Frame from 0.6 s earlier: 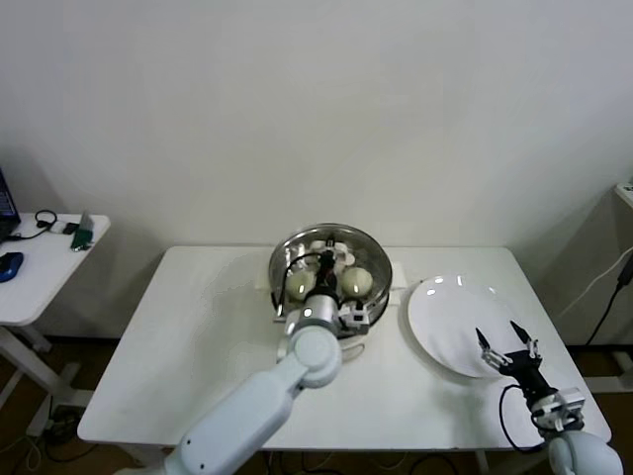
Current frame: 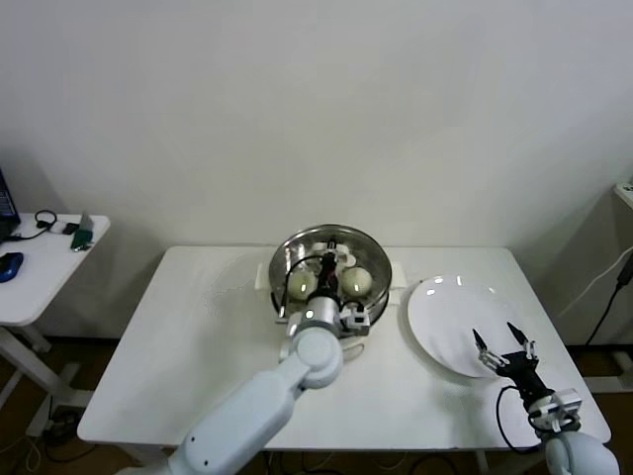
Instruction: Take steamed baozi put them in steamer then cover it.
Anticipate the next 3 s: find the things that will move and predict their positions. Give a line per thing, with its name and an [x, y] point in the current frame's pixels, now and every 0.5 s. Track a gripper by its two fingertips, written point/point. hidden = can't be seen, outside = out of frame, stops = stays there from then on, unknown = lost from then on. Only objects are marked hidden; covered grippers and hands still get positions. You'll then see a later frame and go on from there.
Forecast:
robot's left gripper: [330, 239]/[330, 241] [330, 242]/[330, 245] [328, 237]/[328, 247] [317, 230]/[322, 257] [283, 244]/[300, 275] [198, 246]/[239, 267] [152, 308]/[198, 313]
robot's right gripper: [511, 323]/[476, 328] [511, 323]/[476, 328] [513, 325]/[478, 330] [519, 324]/[483, 328] [521, 323]/[485, 328] [515, 317]/[478, 321] [500, 314]/[463, 318]

